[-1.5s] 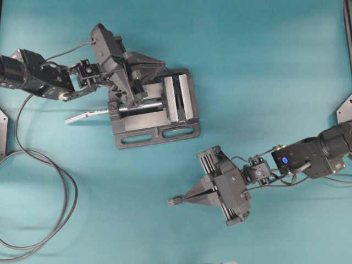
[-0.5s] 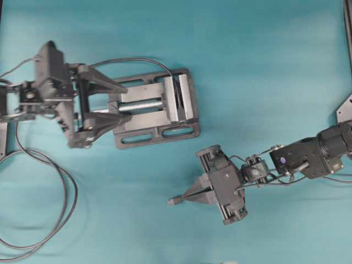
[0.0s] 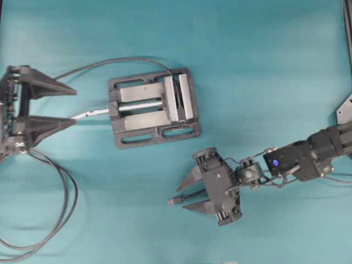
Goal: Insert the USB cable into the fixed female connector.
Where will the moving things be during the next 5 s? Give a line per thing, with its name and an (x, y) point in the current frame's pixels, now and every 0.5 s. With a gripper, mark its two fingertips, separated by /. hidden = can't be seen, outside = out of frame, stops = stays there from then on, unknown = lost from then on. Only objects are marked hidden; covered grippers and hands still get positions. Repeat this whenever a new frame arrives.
black USB cable plug: (176, 201) (176, 199) (175, 198) (174, 196) (174, 196) (177, 202) (175, 204) (173, 203) (174, 192) (176, 176) (178, 162)
robot's left gripper: (75, 88)/(75, 127) (57, 94)/(55, 133) (56, 98)/(54, 135) (56, 97)/(54, 135) (54, 100)/(53, 137) (48, 101)/(49, 135) stops
robot's right gripper: (184, 213)/(175, 191) (181, 208)/(173, 186) (184, 210)/(178, 190) (185, 214)/(179, 196) (184, 214)/(180, 201) (185, 217)/(181, 207) (184, 217)/(180, 208) (175, 207)/(173, 198) (172, 193)/(171, 184) (178, 177)/(180, 168) (178, 165)/(184, 157)

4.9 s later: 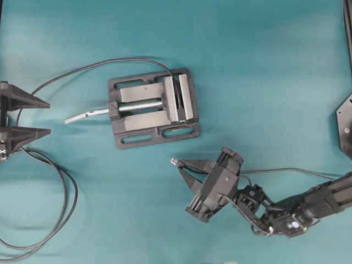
black USB cable plug: (178, 163) (182, 156) (187, 150) (189, 144) (189, 139) (189, 135) (186, 133) (184, 130) (184, 129) stops
robot's right gripper: (179, 166)/(185, 158) (181, 155)/(189, 149) (189, 149)/(198, 145) (187, 147)/(196, 143) (185, 139)/(195, 136) (187, 138)/(196, 136) (183, 137)/(193, 135) (182, 134)/(192, 132) (183, 132)/(192, 130) (183, 130)/(193, 128) (183, 128)/(193, 126)

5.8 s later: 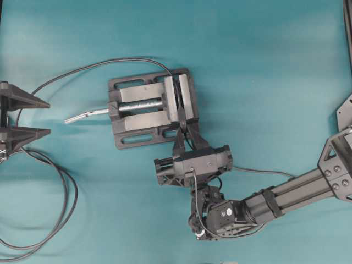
robot's right gripper: (182, 125)/(192, 123) (182, 118)/(191, 117) (182, 118)/(192, 117) (181, 117)/(191, 115) (183, 116)/(193, 114) (186, 115)/(195, 113) (184, 116)/(194, 114) (181, 116)/(194, 113) (182, 116)/(197, 114) (182, 117)/(199, 115) (181, 122)/(203, 120)

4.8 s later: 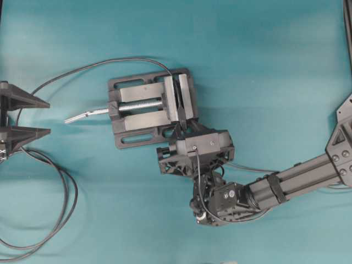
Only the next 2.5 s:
robot's right gripper: (180, 120)/(202, 117) (180, 132)/(202, 129) (178, 142)/(201, 136) (191, 135)/(213, 129) (191, 139)/(212, 129) (209, 139)/(226, 123)

